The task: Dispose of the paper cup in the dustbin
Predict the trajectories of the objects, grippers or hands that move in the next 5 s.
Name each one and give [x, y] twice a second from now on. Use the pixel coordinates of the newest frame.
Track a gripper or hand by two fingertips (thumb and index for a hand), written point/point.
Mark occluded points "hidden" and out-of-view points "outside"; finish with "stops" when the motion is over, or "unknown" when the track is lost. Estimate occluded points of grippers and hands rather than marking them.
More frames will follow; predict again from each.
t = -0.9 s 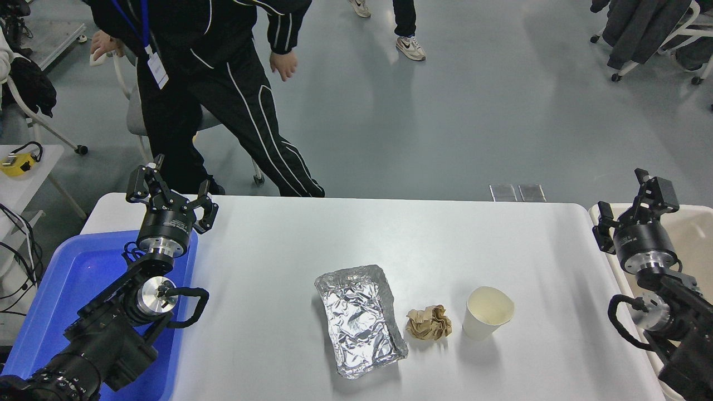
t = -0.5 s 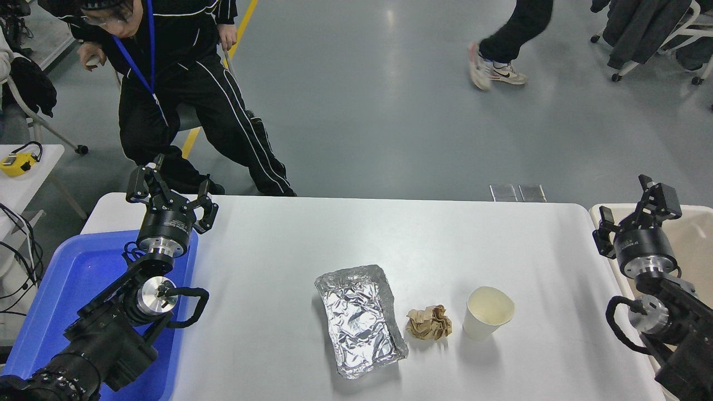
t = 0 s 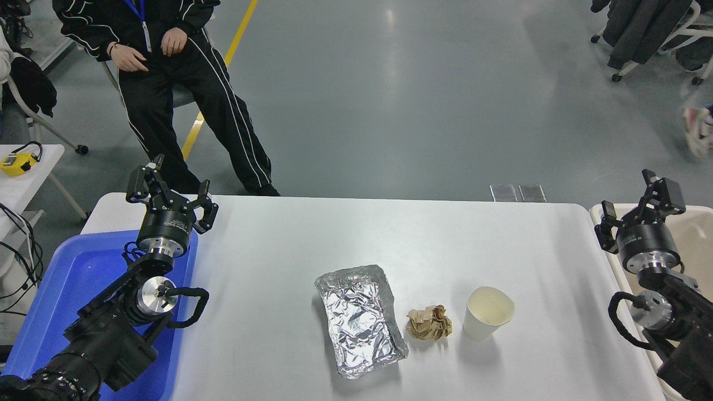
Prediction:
white paper cup: [488, 312] [488, 312] [488, 312] [488, 312] [488, 312] [488, 312] [490, 302] [479, 239] [582, 109] hidden hidden
right gripper: [606, 202]/[646, 172] [601, 166]/[633, 130] [556, 143]/[541, 118] [511, 221]/[508, 216] [490, 297]/[482, 291] [490, 307]/[482, 301] [504, 302]/[496, 294] [500, 244]/[492, 235] [602, 126]/[599, 116] outside outside
human hand on the left: [145, 59]/[147, 70] [151, 61]/[155, 71] [160, 55]/[161, 63] [173, 50]/[182, 64] [175, 59]/[176, 69] [157, 47]/[172, 60] [161, 50]/[166, 58] [162, 53]/[163, 58] [161, 53]/[163, 59] [158, 47]/[164, 54] [155, 42]/[168, 48]
human hand on the right: [164, 43]/[166, 55] [167, 53]/[169, 64] [169, 57]/[170, 71] [167, 55]/[167, 73] [164, 55]/[164, 67] [164, 51]/[159, 64] [165, 50]/[162, 61] [165, 49]/[164, 58] stops

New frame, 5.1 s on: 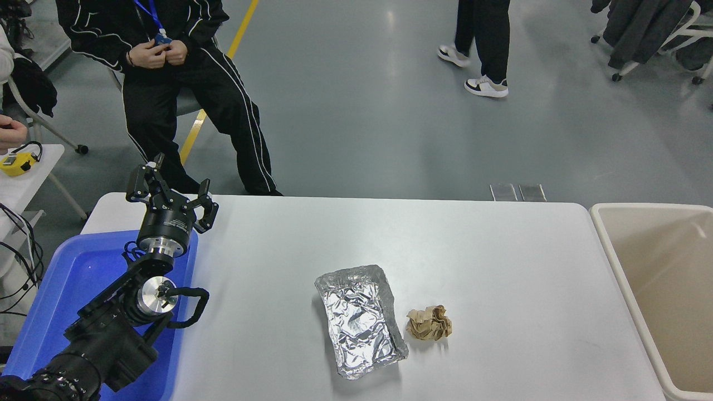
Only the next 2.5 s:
right gripper: outside outside outside outside [660, 53]/[700, 35] [593, 139]/[641, 101]
human hand on the left: [155, 41]/[168, 48] [157, 45]/[164, 51] [157, 51]/[163, 60] [162, 62]/[168, 70] stops
human hand on the right: [166, 45]/[165, 56] [164, 44]/[162, 54] [165, 47]/[164, 59] [170, 57]/[166, 68] stops

